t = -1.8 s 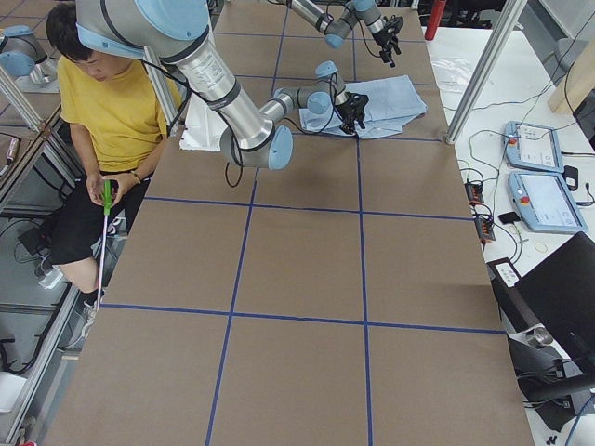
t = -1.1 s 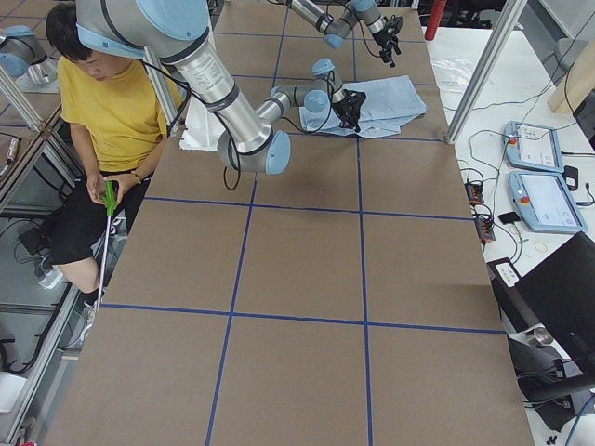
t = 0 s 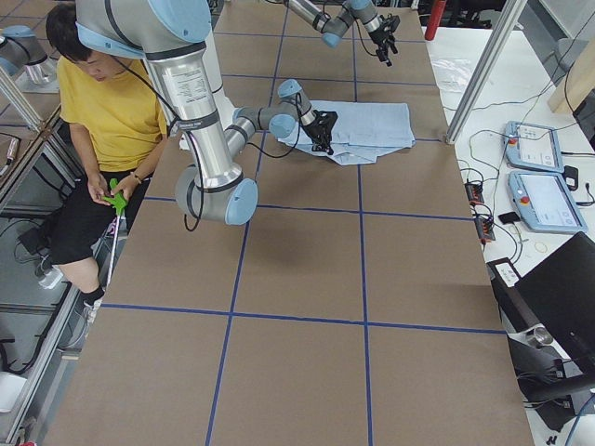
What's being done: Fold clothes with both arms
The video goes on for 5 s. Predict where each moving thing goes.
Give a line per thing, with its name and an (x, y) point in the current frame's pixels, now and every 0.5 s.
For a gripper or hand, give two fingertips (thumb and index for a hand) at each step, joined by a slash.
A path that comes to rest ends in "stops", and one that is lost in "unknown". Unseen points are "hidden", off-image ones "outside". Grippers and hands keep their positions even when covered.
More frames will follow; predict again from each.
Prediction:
green-handled grabber stick: (114, 232) (117, 225) (120, 217) stops
hand on the left: (109, 194)/(110, 204) (109, 195)/(110, 204) (110, 195)/(111, 204) (112, 196)/(111, 205) (111, 197)/(108, 206) (107, 165)/(102, 169) (102, 129)/(95, 127) (97, 93)/(88, 84) (97, 89)/(88, 80) stops
robot's right gripper: (331, 154)/(331, 154) (338, 145)/(335, 154) (324, 124)/(323, 138) (296, 127)/(300, 136) (291, 134)/(297, 141) (293, 137)/(298, 143) (300, 151)/(303, 154) (297, 164)/(300, 168) (308, 137)/(312, 148) (311, 133)/(315, 143) (308, 135)/(311, 141)

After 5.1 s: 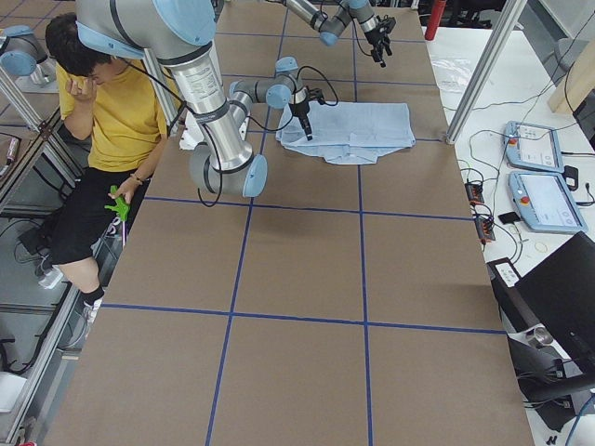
robot's left gripper: (390, 58)/(383, 69) (389, 58)/(383, 69) (389, 59)/(383, 70) (389, 59)/(383, 69) (371, 62)/(365, 69) (332, 75)/(328, 78) (311, 88)/(307, 95) (300, 97)/(295, 106) (295, 103)/(292, 109) stops
robot's right gripper: (308, 135)/(311, 141) (314, 137)/(314, 137) (312, 154)/(312, 154) (313, 146)/(313, 157) (316, 125)/(314, 142) (310, 125)/(306, 144) (311, 129)/(306, 148) (311, 128)/(306, 148) (311, 128)/(306, 148) (310, 128)/(306, 147) (300, 124)/(291, 141)

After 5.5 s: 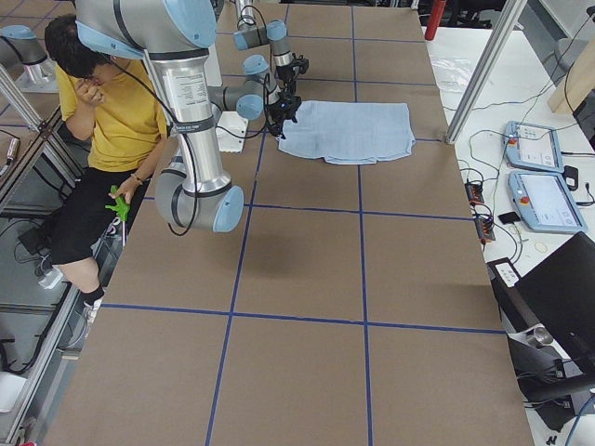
light blue shirt: (347, 131) (347, 131) (347, 131) (347, 131) (347, 131) (347, 131) (347, 131) (339, 129) (328, 127) stops
green-handled grabber stick: (120, 213) (120, 213) (120, 213) (121, 215) (117, 218) (107, 225) (97, 232) stops
hand on the left: (99, 87)/(94, 81) (97, 88)/(90, 81) (100, 107)/(93, 105) (113, 159)/(107, 170) (117, 189)/(111, 207) (109, 191)/(99, 205) (102, 193)/(88, 204) stops
hand on the right: (113, 196)/(126, 203) (113, 196)/(126, 203) (113, 196)/(126, 204) (114, 197)/(126, 204) (115, 197)/(123, 204) (113, 196)/(117, 204) (111, 195)/(111, 204) stops
robot's left gripper: (294, 105)/(294, 105) (294, 105)/(294, 105) (294, 104)/(294, 104) (294, 104)/(294, 104) (294, 104)/(294, 104) (294, 104)/(294, 104) (294, 103)/(294, 103) (293, 100)/(293, 101) (283, 85)/(283, 85) (275, 71)/(275, 71) (305, 79)/(305, 79)
robot's right gripper: (289, 128)/(278, 139) (289, 131)/(278, 141) (290, 131)/(279, 141) (289, 131)/(277, 141) (286, 133)/(274, 142) (285, 134)/(275, 142) (283, 138)/(280, 140) (287, 134)/(287, 134) (278, 120)/(277, 120) (272, 107)/(272, 107) (307, 107)/(306, 107)

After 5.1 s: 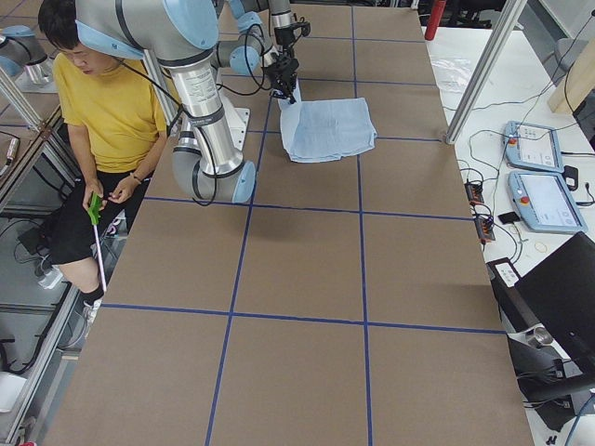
light blue shirt: (325, 127) (331, 126) (338, 124) (343, 123) (347, 123) (351, 123) stops
green-handled grabber stick: (97, 232) (99, 231) (102, 229) (103, 228) (101, 229) (98, 230) (100, 229) (106, 227) (111, 224) (97, 232) (100, 230)
hand on the left: (101, 197)/(86, 208) (103, 195)/(90, 208) (105, 193)/(94, 207) (106, 192)/(96, 207) (104, 194)/(92, 206) (102, 195)/(88, 205) (103, 195)/(89, 205) (107, 194)/(97, 207) (111, 192)/(105, 208) (102, 195)/(87, 205) (104, 194)/(91, 206)
robot's left gripper: (312, 79)/(312, 79) (343, 85)/(343, 85) (355, 93)/(355, 94) (361, 96)/(361, 96) (372, 91)/(372, 91) (381, 92)/(381, 96) (376, 89)/(374, 100) (366, 100)/(363, 111) (370, 98)/(366, 110) (389, 92)/(387, 106) (401, 79)/(398, 93)
robot's right gripper: (314, 109)/(314, 109) (345, 116)/(345, 116) (360, 119)/(360, 119) (368, 119)/(368, 119) (372, 121)/(372, 121) (383, 118)/(378, 128) (387, 116)/(380, 132) (386, 118)/(379, 134) stops

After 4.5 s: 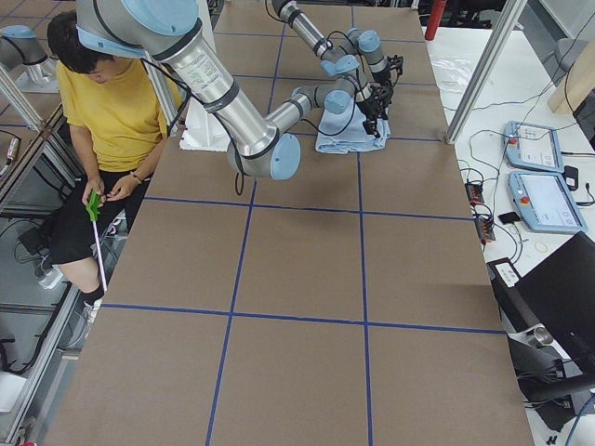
robot's left gripper: (390, 92)/(388, 105) (401, 79)/(398, 92) (396, 72)/(391, 84) (396, 71)/(391, 84) (396, 71)/(391, 84) (396, 71)/(390, 83) (386, 65)/(380, 76) (375, 42)/(365, 52) (364, 12)/(353, 21) (351, 4)/(343, 13) (342, 3)/(336, 10)
robot's right gripper: (386, 121)/(379, 137) (383, 120)/(377, 136) (350, 125)/(343, 142) (331, 131)/(324, 147) (328, 135)/(321, 150) (333, 131)/(327, 147) (363, 131)/(358, 148) (386, 159)/(389, 178) (373, 227)/(383, 251) (322, 287)/(327, 319) (307, 296)/(308, 328)

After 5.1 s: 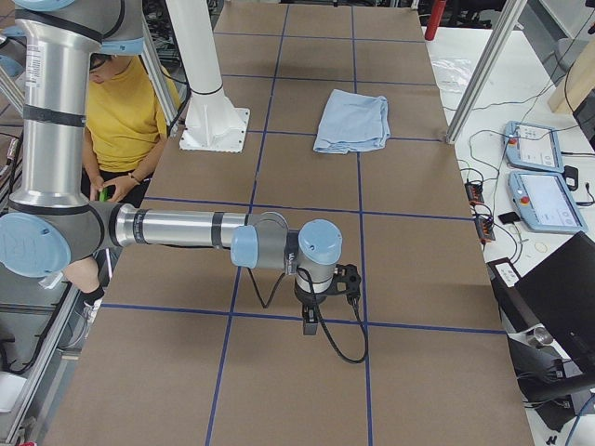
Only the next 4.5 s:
robot's left gripper: (341, 3)/(335, 10) outside/(332, 5) outside/(330, 1) outside outside outside outside stops

